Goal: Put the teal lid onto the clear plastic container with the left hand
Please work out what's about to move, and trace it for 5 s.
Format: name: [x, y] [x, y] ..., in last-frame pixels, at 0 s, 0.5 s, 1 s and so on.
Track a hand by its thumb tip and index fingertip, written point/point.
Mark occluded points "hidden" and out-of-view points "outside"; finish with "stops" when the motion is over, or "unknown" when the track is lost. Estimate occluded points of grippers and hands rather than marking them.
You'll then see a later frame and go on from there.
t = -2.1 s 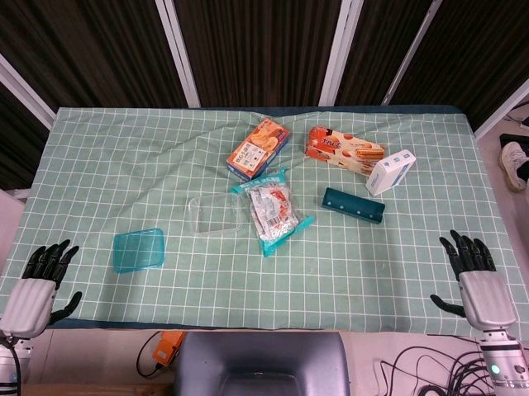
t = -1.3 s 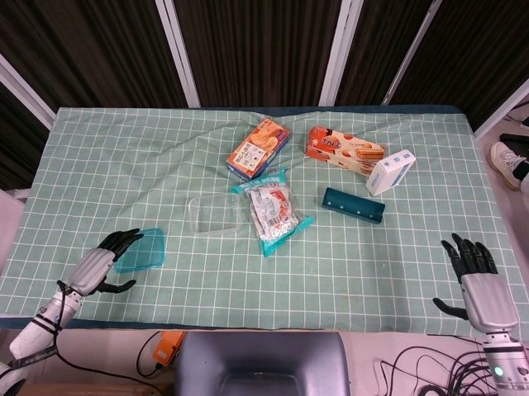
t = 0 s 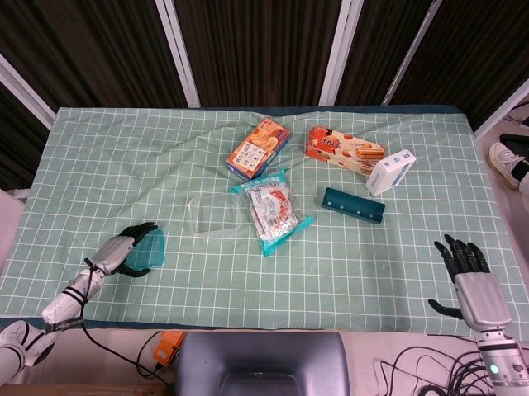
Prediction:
teal plastic lid: [139, 251] [139, 251] [137, 249] [137, 252] [137, 245] [159, 228] [190, 217] [204, 215] [210, 213] [215, 212] [216, 212]
left robot hand: [150, 270]/[158, 226] [148, 269]/[155, 226] [147, 268]/[153, 226] [145, 272]/[152, 229] [143, 266]/[150, 219] [165, 249]/[171, 201] [198, 238]/[202, 191] [212, 235]/[217, 191] [217, 233]/[222, 188] [223, 232]/[229, 187] [225, 232]/[230, 187]
right robot hand: [428, 300]/[435, 243] [428, 300]/[434, 243] [427, 301]/[433, 243] [427, 301]/[432, 243] [425, 302]/[430, 243] [422, 301]/[426, 242] [420, 299]/[423, 241] [422, 300]/[425, 242] [423, 300]/[427, 241] stops

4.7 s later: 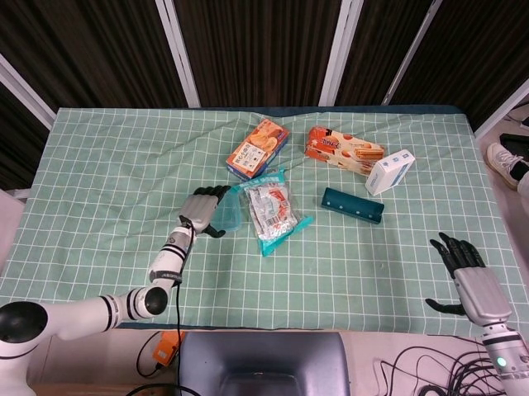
left robot hand: [225, 232]/[231, 186] [225, 233]/[230, 187] [223, 233]/[229, 189] [222, 233]/[226, 189] [220, 234]/[224, 190] [219, 235]/[223, 191] [218, 236]/[223, 194] [218, 238]/[225, 196] [220, 238]/[230, 196] [197, 255]/[210, 211] [193, 257]/[206, 214]

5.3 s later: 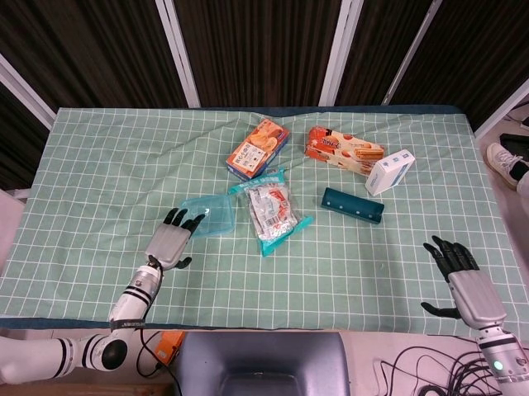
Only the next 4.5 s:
left robot hand: [190, 258]/[204, 215] [192, 260]/[207, 217] [195, 256]/[209, 213] [196, 243]/[208, 202] [196, 226]/[204, 191] [194, 229]/[203, 194] stops

